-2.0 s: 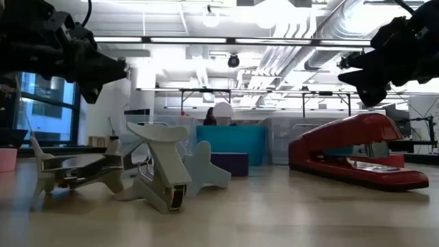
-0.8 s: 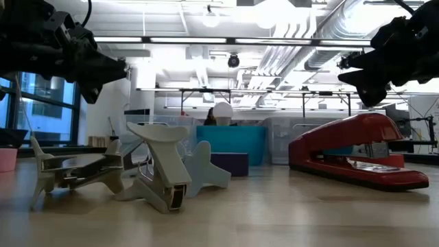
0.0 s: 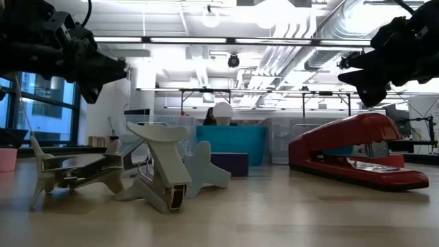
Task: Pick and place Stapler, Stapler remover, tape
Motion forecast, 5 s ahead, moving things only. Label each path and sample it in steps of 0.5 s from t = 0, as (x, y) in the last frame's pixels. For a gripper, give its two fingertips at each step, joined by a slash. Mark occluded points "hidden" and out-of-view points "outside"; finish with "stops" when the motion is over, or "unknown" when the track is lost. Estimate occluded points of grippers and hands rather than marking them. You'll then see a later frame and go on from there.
red tape roll: (377, 165) (377, 165) (377, 165) (377, 165) (377, 165) (377, 165) (377, 165) (377, 165) (377, 165) (390, 165) (408, 166)
robot's right gripper: (347, 67)/(339, 79) (347, 67)/(339, 79) (347, 67)/(339, 79) (347, 66)/(339, 79) (350, 55)/(343, 70) (338, 39)/(337, 57) (355, 80)/(362, 94) (381, 119)/(391, 128) (385, 142)/(400, 150) (379, 157)/(399, 163) (421, 174)/(437, 174)

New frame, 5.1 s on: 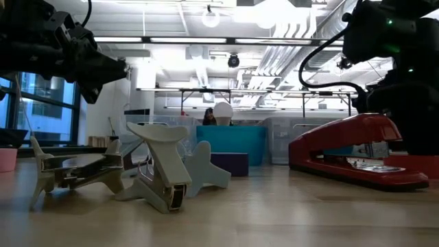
red tape roll: (413, 167) (420, 167) (428, 166) (428, 164) (423, 153) (402, 121) (363, 84) (313, 83) (261, 84) hidden hidden
robot's right gripper: (432, 175)/outside (438, 176)/outside outside outside (436, 167)/(437, 167) (403, 135)/(405, 136) (360, 99)/(362, 101) (317, 81)/(318, 83) (259, 95)/(260, 96) (240, 130)/(242, 131) (246, 139)/(249, 139)

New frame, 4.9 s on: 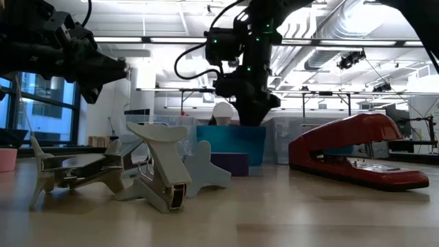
robot's right gripper: (247, 139)/(248, 139) (245, 139)/(250, 139) (244, 135)/(249, 136) (246, 133)/(253, 135) (250, 108)/(259, 114) (294, 77)/(298, 86) (401, 74)/(394, 87) outside outside outside outside

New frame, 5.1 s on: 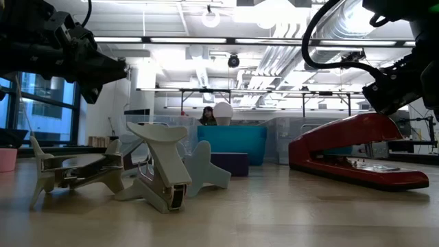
orange tape roll: hidden (438, 121) (356, 62) (289, 77) (243, 100) (240, 121) hidden hidden hidden hidden hidden
robot's right gripper: outside outside (355, 56)/(354, 59) (277, 68)/(277, 70) (227, 102)/(229, 103) (229, 132)/(231, 133) (233, 143)/(235, 144) (230, 143)/(233, 144) (231, 143)/(234, 144) (229, 142)/(236, 144) (233, 129)/(242, 132)

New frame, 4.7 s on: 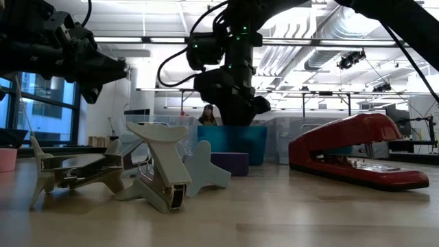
purple tape roll: (228, 165) (228, 165) (228, 165) (228, 165) (228, 165) (228, 165) (228, 165) (230, 165) (232, 162) (232, 121) (233, 82)
robot's right gripper: (231, 138)/(239, 140) (231, 124)/(243, 129) (227, 106)/(239, 114) (231, 84)/(236, 96) (237, 78)/(241, 89) (233, 124)/(248, 128) (235, 165)/(254, 162) (234, 169)/(249, 168) (241, 168)/(244, 168) (240, 131)/(243, 132) (241, 83)/(243, 85)

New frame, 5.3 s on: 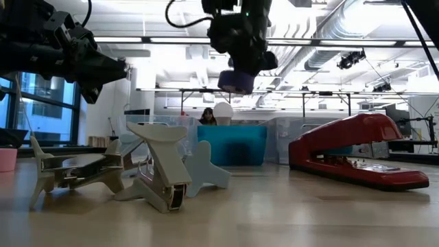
purple tape roll: (236, 82) (235, 105) hidden hidden hidden hidden hidden hidden hidden hidden hidden
robot's right gripper: (240, 91)/(242, 92) (238, 110)/(239, 110) (239, 136)/(241, 136) (241, 144)/(243, 144) (241, 145)/(246, 145) (238, 137)/(246, 138) (232, 112)/(240, 115) (248, 95)/(254, 102) (279, 90)/(296, 91) (318, 83)/(349, 78) (334, 133)/(378, 132)

